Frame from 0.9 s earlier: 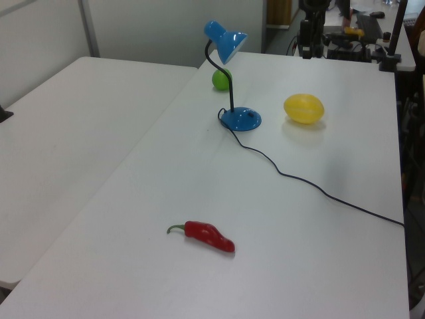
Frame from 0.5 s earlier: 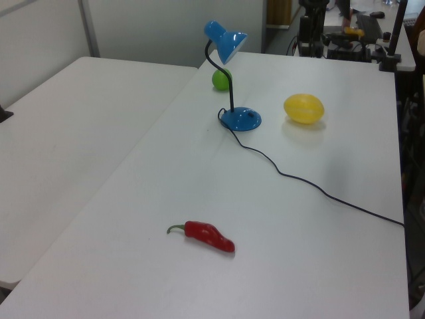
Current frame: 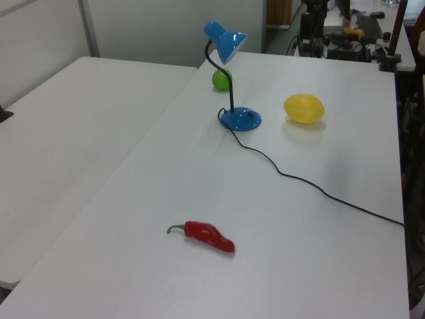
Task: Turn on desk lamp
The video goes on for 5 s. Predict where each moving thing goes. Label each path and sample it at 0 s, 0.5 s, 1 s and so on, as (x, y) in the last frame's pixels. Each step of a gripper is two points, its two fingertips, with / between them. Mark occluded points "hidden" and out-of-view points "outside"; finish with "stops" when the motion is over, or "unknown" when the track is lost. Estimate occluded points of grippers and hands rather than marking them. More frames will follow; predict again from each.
gripper: (317, 37)/(307, 51) (316, 38)/(307, 52) (313, 45)/(304, 59) (310, 49)/(303, 59) (306, 56)/(306, 56) (298, 53)/(298, 53) (285, 70)/(285, 70) (278, 91)/(278, 91) (266, 103)/(266, 103) (256, 107)/(256, 107) (250, 107)/(250, 107)

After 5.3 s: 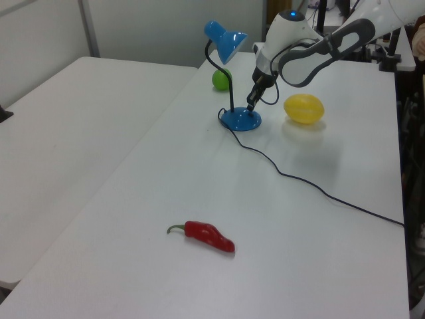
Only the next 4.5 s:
gripper: (250, 109)/(250, 109) (250, 112)/(250, 112) (249, 112)/(249, 112) (248, 111)/(248, 111) (247, 111)/(247, 111) (259, 108)/(259, 108) (276, 97)/(276, 97) (302, 76)/(302, 77) (310, 57)/(307, 63) (313, 45)/(306, 59)

